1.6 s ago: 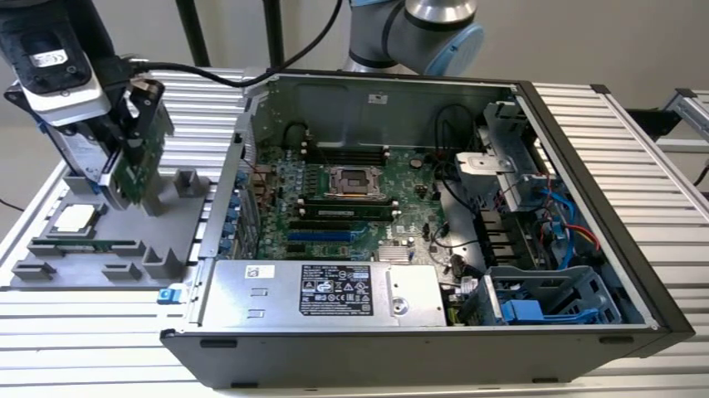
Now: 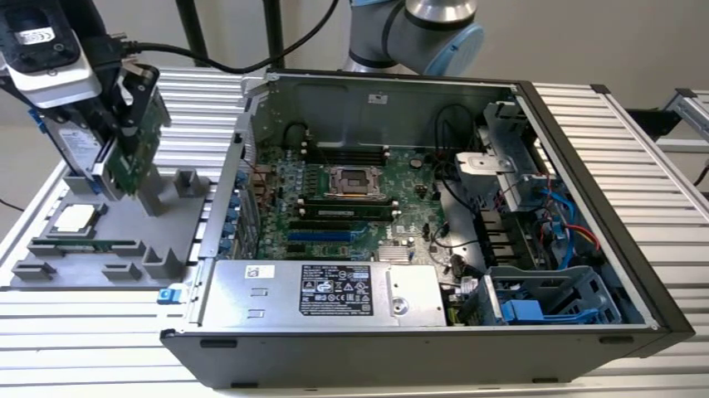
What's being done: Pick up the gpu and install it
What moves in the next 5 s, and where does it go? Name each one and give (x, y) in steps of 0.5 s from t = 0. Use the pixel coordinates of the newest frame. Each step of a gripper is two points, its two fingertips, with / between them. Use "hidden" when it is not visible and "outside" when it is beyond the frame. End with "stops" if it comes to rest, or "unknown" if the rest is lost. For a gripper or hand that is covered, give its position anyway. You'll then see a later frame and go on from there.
green graphics card: (131, 144) (129, 140) (127, 136) (125, 132) (123, 128) (121, 125) (119, 122) (117, 119) (115, 115) (113, 111) (111, 106)
gripper: (122, 149)/(122, 149) (120, 146)/(120, 146) (118, 142)/(118, 142) (116, 138)/(116, 138) (114, 135)/(114, 135) (112, 131)/(112, 131) (110, 127)/(110, 127) (108, 123)/(108, 123) (106, 119)/(106, 119) (104, 115)/(104, 115) (102, 112)/(102, 112)

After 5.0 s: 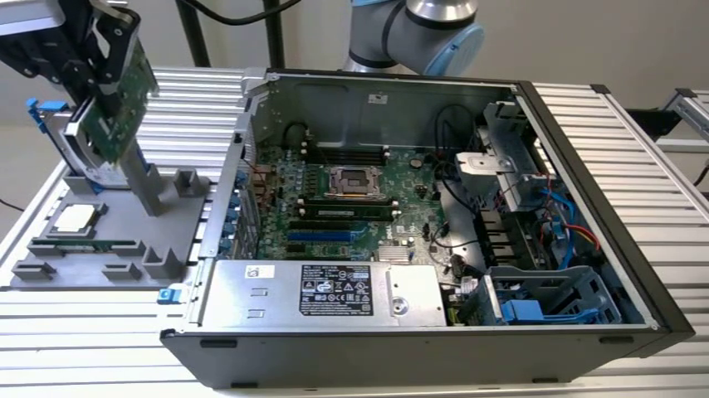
green graphics card: (111, 106) (109, 103) (107, 99) (105, 97) (104, 95) (103, 93) (103, 93) (105, 93) (107, 93) (113, 94) (119, 95)
gripper: (102, 112)/(102, 112) (100, 109)/(100, 109) (98, 106)/(98, 106) (97, 102)/(97, 102) (95, 100)/(95, 100) (94, 97)/(94, 97) (94, 97)/(94, 97) (94, 97)/(94, 97) (98, 97)/(98, 97) (103, 97)/(103, 97) (109, 97)/(109, 97)

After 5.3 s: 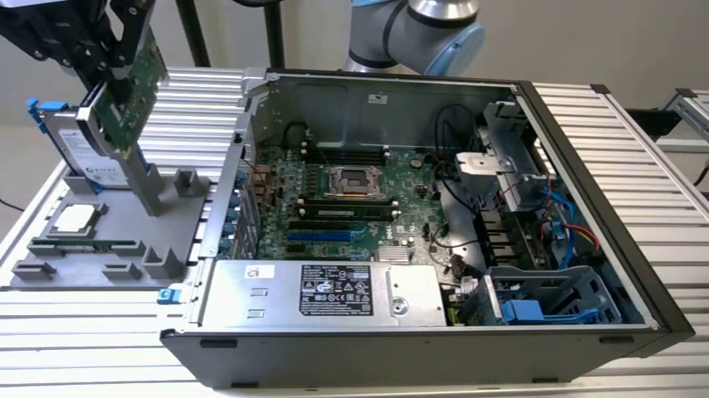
green graphics card: (122, 95) (128, 95) (135, 96) (141, 96) (148, 96) (154, 97) (161, 98) (168, 98) (175, 99) (182, 100) (189, 100)
gripper: (112, 97)/(112, 97) (118, 98)/(118, 98) (125, 98)/(125, 98) (132, 98)/(132, 98) (139, 98)/(139, 98) (147, 99)/(147, 99) (155, 99)/(155, 99) (162, 99)/(162, 99) (168, 99)/(168, 99) (175, 99)/(175, 99) (183, 100)/(183, 100)

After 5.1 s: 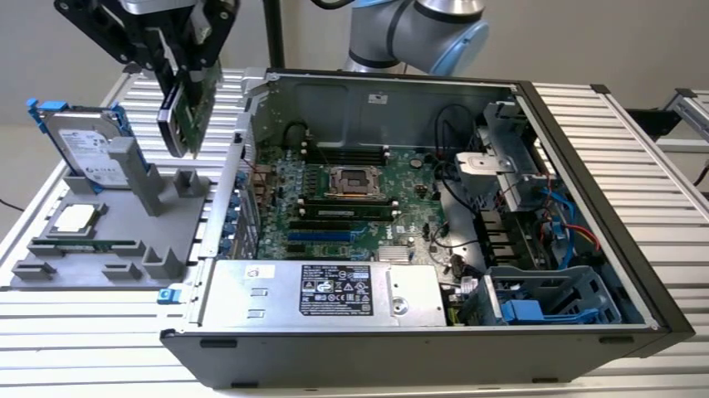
green graphics card: (191, 101) (198, 101) (206, 102) (213, 102) (221, 103) (229, 103) (236, 103) (244, 103) (252, 103) (261, 103) (269, 103)
gripper: (184, 100)/(184, 100) (193, 100)/(193, 100) (202, 100)/(202, 100) (211, 100)/(211, 100) (219, 101)/(219, 101) (228, 101)/(228, 101) (236, 101)/(236, 101) (244, 101)/(244, 101) (253, 102)/(253, 102) (261, 102)/(261, 102) (270, 102)/(270, 102)

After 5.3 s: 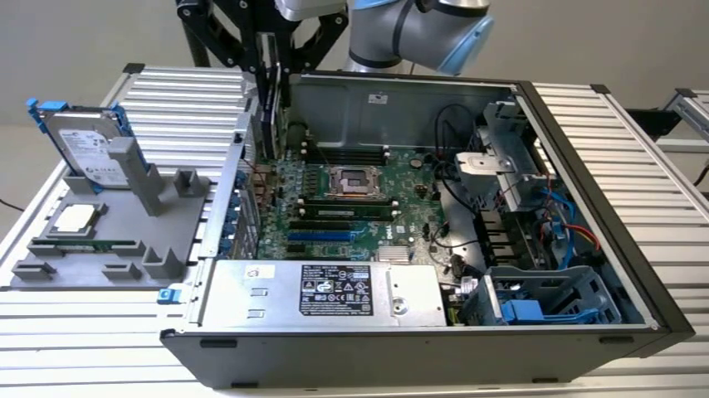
green graphics card: (274, 104) (282, 104) (291, 104) (301, 104) (311, 105) (319, 105) (327, 105) (335, 105) (343, 106) (351, 106) (359, 106)
gripper: (275, 102)/(275, 102) (284, 103)/(284, 103) (293, 103)/(293, 103) (302, 103)/(302, 103) (310, 103)/(310, 103) (318, 103)/(318, 103) (326, 104)/(326, 104) (333, 104)/(333, 104) (341, 104)/(341, 104) (349, 104)/(349, 104) (356, 105)/(356, 105)

